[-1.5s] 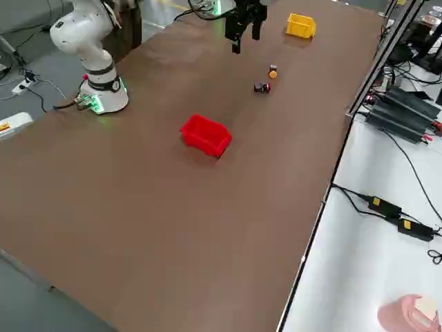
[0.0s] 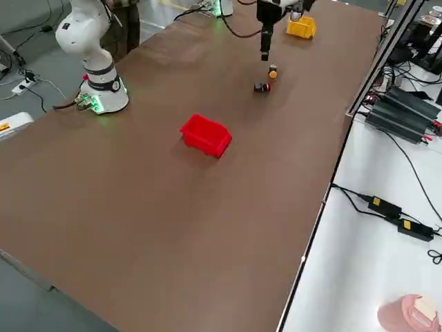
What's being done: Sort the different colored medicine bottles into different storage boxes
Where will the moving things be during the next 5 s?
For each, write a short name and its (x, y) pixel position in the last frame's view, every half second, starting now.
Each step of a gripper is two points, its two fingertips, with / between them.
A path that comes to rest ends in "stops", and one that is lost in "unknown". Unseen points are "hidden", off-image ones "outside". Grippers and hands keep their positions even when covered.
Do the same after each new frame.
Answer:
dark bottle with yellow cap: (273, 71) (273, 71) (273, 71) (273, 71) (273, 71) (274, 72) (275, 72) (285, 63) (302, 34) (310, 11) (306, 9)
left gripper: (264, 60)/(266, 50) (273, 72)/(274, 62) (271, 78)/(272, 68) (269, 84)/(271, 74) (268, 87)/(270, 77) (268, 84)/(270, 75) (269, 82)/(271, 73) (268, 81)/(269, 72) (266, 87)/(265, 78) (263, 92)/(262, 84) (261, 92)/(261, 85)
right gripper: outside (276, 55)/(286, 53) (273, 61)/(282, 60) (270, 67)/(279, 67) (269, 71)/(277, 71) (270, 71)/(277, 70) (271, 71)/(278, 70) (281, 63)/(287, 60) (297, 34)/(302, 32) (305, 12)/(310, 9) (301, 10)/(306, 8)

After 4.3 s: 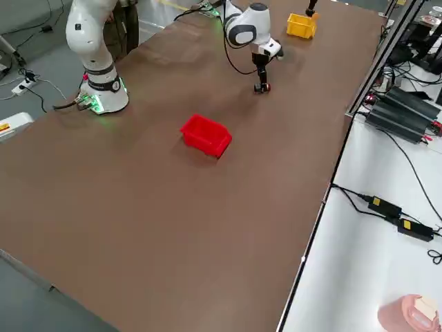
dark bottle with red cap: (262, 88) (262, 88) (262, 88) (260, 92) (256, 99) (248, 108) (222, 120) (211, 128) (209, 134) (209, 138) (209, 138)
dark bottle with yellow cap: (312, 14) (306, 6) (305, 14) hidden hidden hidden hidden hidden hidden hidden hidden
left gripper: (264, 92)/(263, 83) (261, 93)/(261, 84) (262, 91)/(262, 86) (260, 95)/(260, 91) (256, 103)/(256, 98) (247, 112)/(248, 106) (219, 123)/(221, 118) (207, 130)/(210, 125) (207, 136)/(209, 130) (210, 130)/(214, 123) (219, 107)/(229, 97)
right gripper: (307, 15)/(312, 12) (302, 8)/(307, 5) (301, 14)/(306, 12) outside outside outside outside outside outside outside outside

